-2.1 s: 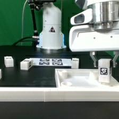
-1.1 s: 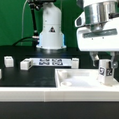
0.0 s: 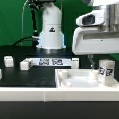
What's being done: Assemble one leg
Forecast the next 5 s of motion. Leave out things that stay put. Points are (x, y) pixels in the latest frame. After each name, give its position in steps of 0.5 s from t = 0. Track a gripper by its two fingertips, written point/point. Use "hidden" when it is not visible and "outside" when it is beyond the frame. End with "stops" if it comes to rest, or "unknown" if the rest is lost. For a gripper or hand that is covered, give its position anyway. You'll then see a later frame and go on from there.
gripper: (98, 69)/outside (98, 70)/outside (103, 70)/(114, 69) (102, 70)/(113, 70) (103, 70)/(113, 71) (104, 70)/(111, 71) (97, 69)/(118, 72) (98, 68)/outside (96, 69)/(118, 69) (99, 69)/(112, 69) (100, 69)/(111, 70)

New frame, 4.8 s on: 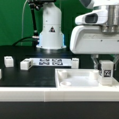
white table leg with tags: (106, 73) (106, 73) (107, 73) (107, 73) (107, 73) (107, 73) (107, 73) (104, 73) (104, 73) (104, 73) (105, 73)
gripper: (101, 69)/(110, 69) (101, 70)/(111, 70) (105, 70)/(113, 72) (105, 70)/(114, 73) (95, 69)/(118, 72) (95, 70)/(118, 71) (92, 71)/(115, 71) (98, 71)/(109, 71) (98, 71)/(109, 72) (101, 71)/(109, 73) (102, 70)/(108, 73)

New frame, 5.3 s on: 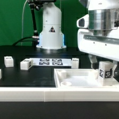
gripper: (98, 70)/(111, 74) (95, 71)/(118, 73) (97, 71)/outside (99, 71)/(116, 70) (102, 71)/(112, 71) (102, 70)/(113, 72) (102, 70)/(111, 72) (103, 70)/(110, 73) (97, 70)/(117, 74) (98, 70)/outside (98, 71)/outside

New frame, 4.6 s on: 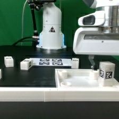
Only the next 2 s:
white table leg with tags: (107, 74) (107, 74) (107, 74) (106, 74) (100, 73)
white square tabletop: (88, 80) (88, 80) (88, 80) (87, 80) (84, 79)
gripper: (99, 70)/outside (97, 72)/outside (103, 72)/(113, 72) (101, 72)/(111, 72) (97, 70)/(108, 72)

